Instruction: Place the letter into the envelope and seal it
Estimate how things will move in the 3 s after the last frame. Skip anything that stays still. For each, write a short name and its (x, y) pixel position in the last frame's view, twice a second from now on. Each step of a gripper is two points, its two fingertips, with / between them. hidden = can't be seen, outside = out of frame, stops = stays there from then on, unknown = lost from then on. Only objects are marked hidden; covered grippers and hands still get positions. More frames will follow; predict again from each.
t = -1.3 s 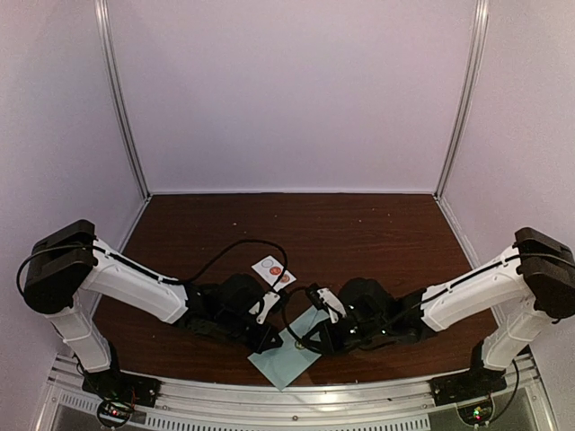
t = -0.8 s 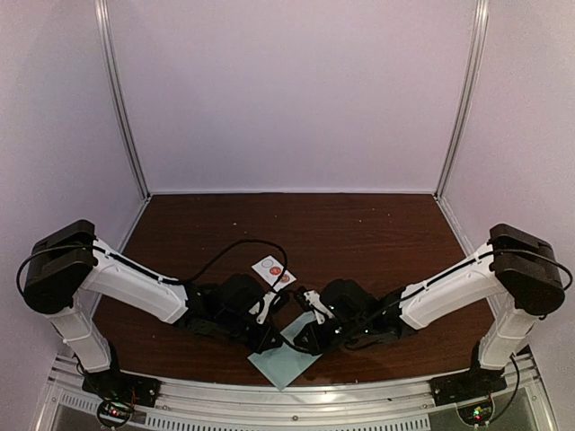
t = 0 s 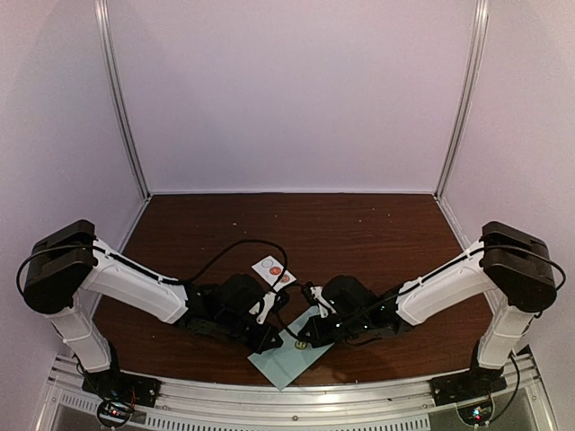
robot's left gripper: (280, 343)/(281, 343) (280, 343)/(280, 343) (264, 289)/(286, 299) (201, 233)/(228, 234) (103, 242)/(126, 230) (117, 240)/(142, 238) (123, 238)/(152, 241)
robot's right gripper: (300, 336)/(300, 336) (305, 337)/(305, 337) (294, 313)/(313, 309) (326, 252)/(353, 254) (430, 217)/(453, 231) (460, 221)/(487, 234) (444, 228)/(473, 235)

